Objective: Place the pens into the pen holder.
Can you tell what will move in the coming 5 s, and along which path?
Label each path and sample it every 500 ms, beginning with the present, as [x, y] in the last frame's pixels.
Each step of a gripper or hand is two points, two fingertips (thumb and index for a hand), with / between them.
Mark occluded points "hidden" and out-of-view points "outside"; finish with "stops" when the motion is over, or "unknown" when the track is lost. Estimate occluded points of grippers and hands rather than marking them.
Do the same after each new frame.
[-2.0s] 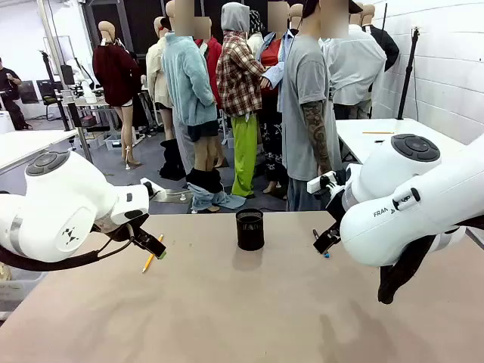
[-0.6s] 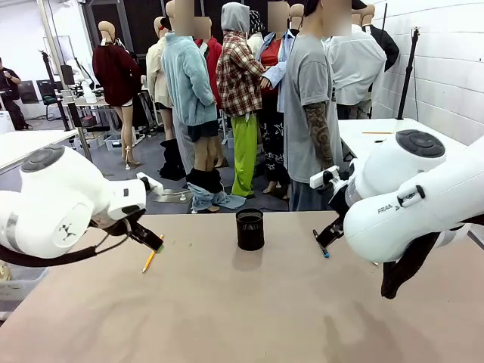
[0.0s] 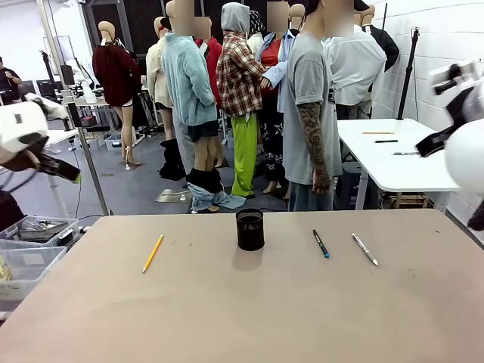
hand on the left: [328, 186]/[324, 193] [354, 165]/[353, 170] [380, 144]/[382, 147] [386, 146]/[390, 150] [392, 149]/[398, 153] [379, 131]/[384, 135] [366, 113]/[369, 117] [361, 106]/[364, 110] [373, 121]/[374, 127] [377, 129]/[380, 133] [375, 129]/[378, 133]
robot's left gripper: [78, 179]/[46, 168] [14, 177]/outside [17, 179]/outside stops
robot's right gripper: [466, 138]/[424, 153] outside/[465, 131] [427, 154]/[391, 172] [396, 211]/[367, 225] [394, 210]/[366, 224] [382, 228]/[357, 236] [382, 236]/[358, 244] [378, 239]/[354, 249] [376, 244]/[358, 250] [366, 247]/[361, 248] [360, 245]/[357, 246]

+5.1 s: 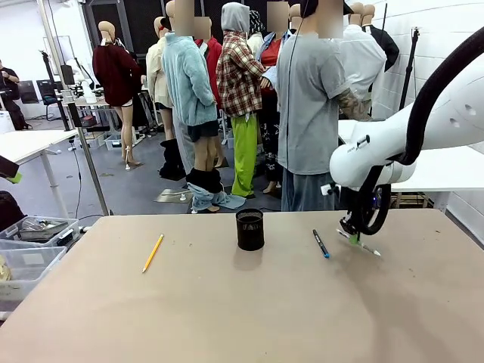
silver and white pen: [358, 242] [319, 194] [279, 188] [258, 190] [243, 195] [242, 200] [244, 203] [247, 225] stops
hand on the left: [374, 129]/[378, 133] [346, 109]/[350, 113] [344, 110]/[347, 113] [355, 115]/[357, 119] [372, 122]/[371, 128] [380, 131]/[381, 136] [382, 139]/[386, 143] [364, 124]/[367, 128] [350, 110]/[354, 114] [348, 108]/[352, 112] [343, 110]/[346, 114]
robot's right gripper: [355, 239]/[352, 241] [313, 192]/[312, 194] [270, 187]/[270, 188] [252, 182]/[253, 183] [238, 190]/[238, 192] [239, 199]/[239, 200] [241, 202]/[241, 203] [246, 198]/[246, 204] [300, 184]/[295, 193] [354, 208]/[342, 216] [335, 212]/[320, 217]

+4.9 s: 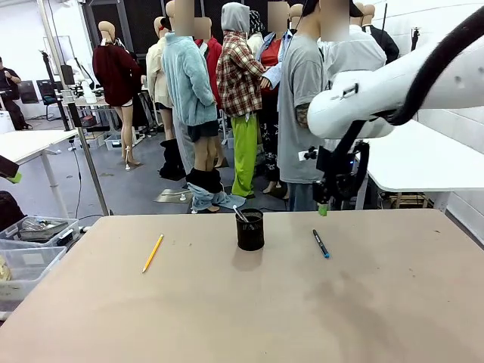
black pen with blue end: [321, 244] [321, 244] [321, 244] [321, 243] [323, 243] [321, 238] [306, 217] [300, 212] [341, 189] [408, 189] [402, 186]
orange-yellow pencil: hidden hidden [305, 116] [262, 124] [256, 129] [266, 129] [249, 132] [229, 139] [242, 167] [249, 188] [252, 221]
black pen: hidden hidden hidden hidden [259, 136] [268, 138] [252, 142] [235, 152] [247, 182] [253, 203] [255, 224]
dark pen with white end: hidden hidden [306, 117] [263, 127] [258, 134] [267, 135] [251, 137] [233, 145] [246, 175] [252, 195] [251, 228]
hand on the left: [346, 110]/[349, 114] [333, 110]/[336, 115] [307, 110]/[313, 114] [263, 118]/[273, 121] [258, 126]/[268, 129] [267, 128]/[277, 132] [250, 130]/[260, 134] [232, 139]/[242, 143] [246, 166]/[255, 174] [254, 183]/[261, 199] [246, 179]/[242, 189]
hand on the right: outside outside outside outside outside [344, 206]/[348, 214] outside [311, 199]/[315, 210] [305, 202]/[313, 210] stops
robot's right gripper: [340, 209]/[325, 214] [330, 227]/[314, 230] [330, 236]/[313, 240] [329, 241]/[314, 245] [323, 241]/[320, 242] [321, 239]/[318, 240] [297, 212]/[295, 214] [293, 219]/[293, 220] [328, 190]/[329, 192] [419, 182]/[419, 185] [404, 185]/[405, 187]

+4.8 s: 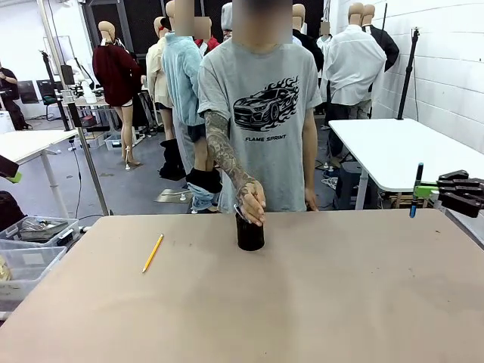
black pen with blue end: [417, 191] [381, 180] [327, 171] [309, 170] [290, 171] [267, 182] [255, 191] [253, 197] [251, 202] [253, 223] [253, 228]
hand on the left: [258, 194]/[265, 207] [228, 155]/[209, 162] [213, 200]/[211, 211] [215, 203]/[213, 213] [219, 204]/[217, 215] [230, 203]/[227, 215] [228, 204]/[225, 215] [223, 204]/[220, 216] stops
hand on the right: [307, 203]/[315, 212] [308, 203]/[315, 212] [296, 206]/[302, 216] [299, 206]/[305, 216] [306, 207]/[311, 217] [314, 208]/[319, 217] [308, 207]/[312, 217] [303, 207]/[307, 216] [301, 206]/[304, 216] stops
robot's right gripper: [416, 188]/[417, 191] [380, 176]/[381, 179] [318, 168]/[318, 170] [288, 168]/[288, 169] [289, 168]/[289, 170] [262, 178]/[263, 180] [250, 188]/[251, 190] [251, 194]/[251, 195] [249, 199]/[250, 200] [249, 197]/[252, 202] [261, 176]/[266, 184]

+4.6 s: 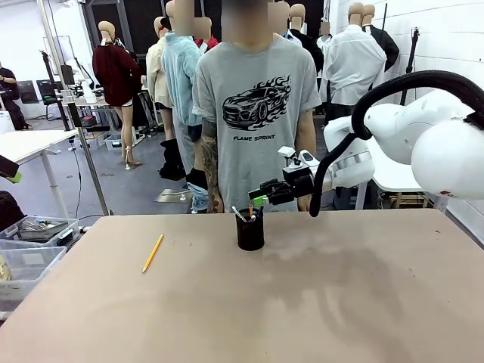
robot's left gripper: [17, 178]/outside [17, 178]/outside [17, 178]/outside [17, 178]/outside [17, 178]/outside [60, 185]/[25, 175] [135, 214]/[106, 206] [137, 215]/[108, 207] [161, 228]/[135, 225] [169, 243]/[144, 240] [164, 251]/[140, 246]
robot's right gripper: [249, 196]/[254, 202] [270, 170]/[273, 178] [346, 174]/[340, 182] [431, 197]/[413, 200] [458, 200]/[434, 200] [463, 199]/[439, 199] stops

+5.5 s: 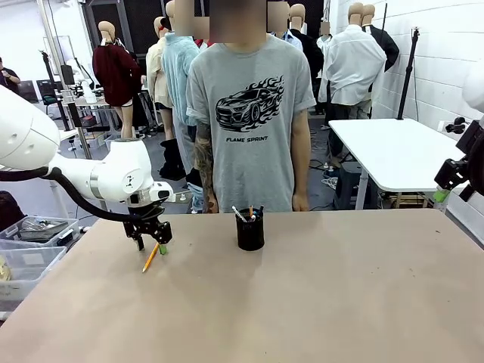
long yellow pencil: [153, 253] [153, 253] [155, 253] [166, 234] [186, 214] [206, 193] [227, 173] [247, 186] [247, 191] [251, 190] [249, 186]
robot's left gripper: [162, 253]/[142, 249] [159, 252]/[150, 250] [158, 252]/[157, 252] [170, 232]/[168, 232] [190, 196]/[189, 196] [203, 189]/[202, 189] [229, 167]/[228, 167] [253, 182]/[252, 182] [250, 187]/[249, 186] [254, 186]/[253, 186] [250, 180]/[250, 180]

